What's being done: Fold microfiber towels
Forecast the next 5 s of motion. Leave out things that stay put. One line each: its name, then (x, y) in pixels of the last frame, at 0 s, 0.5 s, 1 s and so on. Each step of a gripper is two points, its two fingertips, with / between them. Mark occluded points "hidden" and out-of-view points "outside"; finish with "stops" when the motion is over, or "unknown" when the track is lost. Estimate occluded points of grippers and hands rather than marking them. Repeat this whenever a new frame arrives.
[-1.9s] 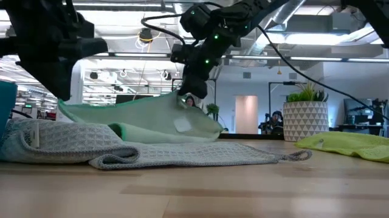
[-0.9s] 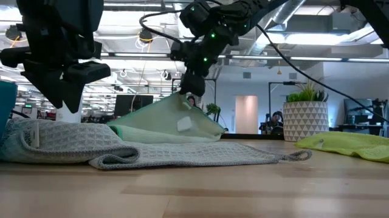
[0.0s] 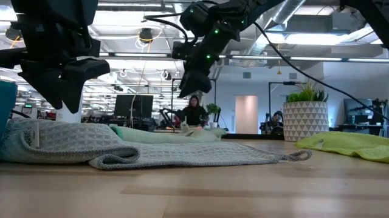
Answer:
robot's left gripper: (60, 109)/(73, 112) (69, 111)/(83, 113) (73, 110)/(86, 112) (75, 110)/(89, 112) (76, 111)/(90, 112) (83, 112)/(96, 113) (83, 112)/(96, 113) (84, 112)/(97, 113) (84, 112)/(97, 113) (89, 109)/(102, 109) (91, 86)/(103, 87)
robot's right gripper: (181, 97)/(180, 89) (205, 111)/(205, 108) (218, 115)/(220, 116) (219, 117)/(224, 120) (220, 128)/(226, 133) (218, 128)/(223, 132) (214, 131)/(220, 135) (215, 142)/(221, 145) (215, 142)/(216, 142) (198, 123)/(198, 123) (177, 107)/(177, 107)

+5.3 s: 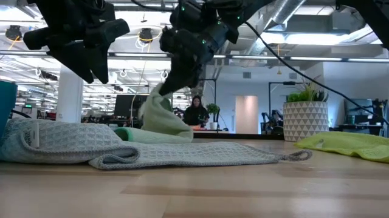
light green towel: (150, 125) (143, 125) (137, 125) (132, 124) (129, 125) (128, 125) (128, 125) (128, 125) (128, 125) (126, 125) (124, 125)
robot's left gripper: (92, 82)/(105, 83) (92, 75)/(105, 76) (91, 70)/(104, 71) (89, 71)/(102, 72) (88, 70)/(100, 72) (82, 72)/(95, 74) (103, 82)/(112, 84) (144, 91)/(150, 88) (146, 111)/(148, 105) (127, 120)/(130, 121) (112, 117)/(115, 120)
robot's right gripper: (161, 94)/(161, 95) (149, 93)/(149, 93) (138, 100)/(138, 100) (132, 99)/(132, 100) (137, 105)/(138, 105) (155, 91)/(154, 93) (196, 74)/(191, 78) (229, 78)/(222, 83) (228, 80)/(222, 85) stops

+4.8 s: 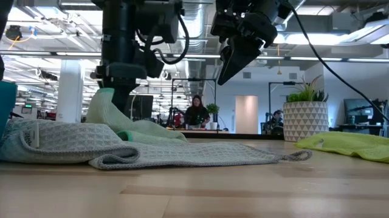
light green towel: (125, 125) (121, 126) (116, 128) (115, 130) (115, 130) (115, 130) (115, 130) (115, 130) (115, 130) (114, 130) (111, 122)
robot's left gripper: (114, 117)/(117, 121) (90, 115)/(95, 120) (72, 101)/(77, 107) (100, 78)/(106, 81) (140, 108)/(140, 107) (147, 117)/(141, 113) (142, 137)/(135, 134) (143, 136)/(136, 131) (139, 144)/(131, 141) (125, 142)/(124, 141) (119, 106)/(119, 106)
robot's right gripper: (225, 79)/(219, 84) (225, 79)/(219, 84) (226, 79)/(220, 84) (226, 79)/(220, 84) (241, 86)/(232, 91) (241, 87)/(233, 92) (240, 88)/(232, 92) (240, 88)/(233, 93) (240, 88)/(233, 93) (240, 90)/(234, 94) (239, 92)/(234, 96)

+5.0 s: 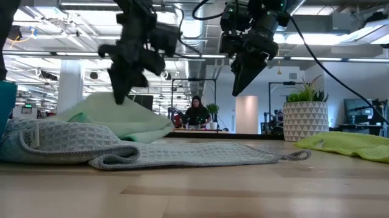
light green towel: (111, 122) (87, 105) (56, 92) (33, 82) (18, 87) (14, 83) (8, 74) (2, 73) hidden hidden hidden
robot's left gripper: (119, 106)/(119, 106) (91, 77)/(90, 76) (11, 52)/(10, 51) outside outside outside stops
robot's right gripper: (239, 92)/(234, 96) (236, 92)/(232, 96) (235, 92)/(231, 95) (232, 90)/(229, 94) (235, 75)/(227, 86) (239, 68)/(228, 81) (240, 61)/(228, 75) (246, 53)/(230, 69) (246, 54)/(230, 69) (246, 53)/(230, 69) (233, 36)/(215, 53)

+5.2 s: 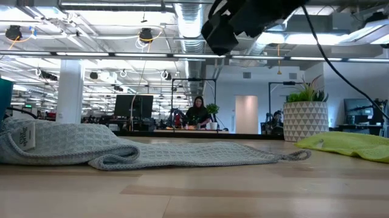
gray waffle towel: (125, 148) (125, 148) (125, 148) (125, 148) (120, 143) (141, 140) (158, 139) stops
robot's left gripper: outside outside outside outside outside (13, 19)/outside (100, 70)/(95, 68) (118, 118)/(113, 123) (129, 133)/(126, 138) (126, 135)/(121, 141) (126, 143)/(125, 144)
robot's right gripper: (233, 26)/(209, 43) (232, 120)/(205, 130) (172, 86)/(158, 95) (140, 124)/(131, 129) (140, 140)/(139, 146) (167, 143)/(171, 143) (185, 113)/(185, 114) (212, 86)/(203, 88) (236, 101)/(223, 101) (237, 104)/(226, 104) (241, 116)/(232, 115)

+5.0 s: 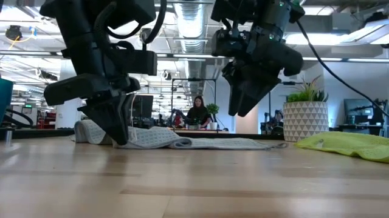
gray waffle towel: (158, 139) (158, 139) (158, 139) (158, 139) (158, 139) (157, 138) (153, 133) (165, 107) (179, 90) (192, 82) (199, 78)
robot's left gripper: (126, 143)/(125, 144) (121, 144)/(121, 144) (120, 145)/(120, 145) (119, 146)/(119, 146) (119, 146)/(119, 146) (121, 145)/(121, 145) (127, 118)/(127, 118) (141, 50)/(141, 50) (155, 13)/(155, 13) (153, 10)/(153, 10) (158, 4)/(158, 4)
robot's right gripper: (241, 116)/(232, 115) (281, 138)/(264, 134) (281, 152)/(263, 146) (265, 150)/(250, 142) (264, 153)/(254, 147) (263, 156)/(260, 154) (258, 145)/(258, 144) (247, 75)/(247, 75) (256, 36)/(256, 36) (260, 22)/(260, 22) (261, 22)/(261, 22)

